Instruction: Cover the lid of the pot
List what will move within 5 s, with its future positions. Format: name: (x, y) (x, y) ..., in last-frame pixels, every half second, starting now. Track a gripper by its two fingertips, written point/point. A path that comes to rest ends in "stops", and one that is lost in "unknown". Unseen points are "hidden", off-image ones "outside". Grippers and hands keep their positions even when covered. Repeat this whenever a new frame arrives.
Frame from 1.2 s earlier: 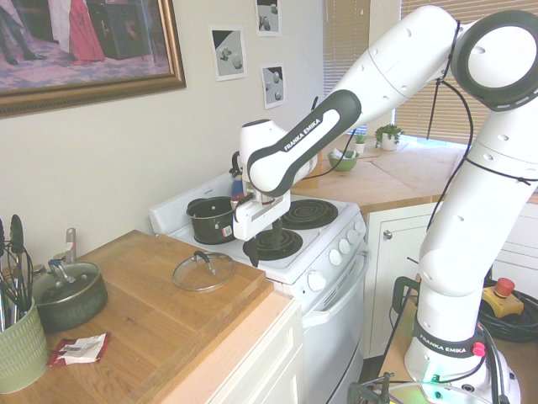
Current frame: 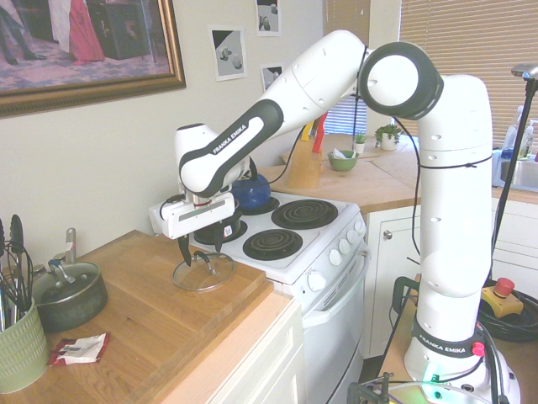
glass pot lid: (203, 270) (203, 270) (203, 270) (203, 270) (198, 260) (203, 227) (214, 199) (207, 200) stops
robot gripper: (189, 266)/(219, 252) (188, 270)/(217, 256) (195, 267)/(213, 258) (197, 265)/(207, 261) (190, 256)/(200, 252) (197, 222)/(205, 220) (208, 193)/(214, 192) (201, 194)/(207, 193) stops

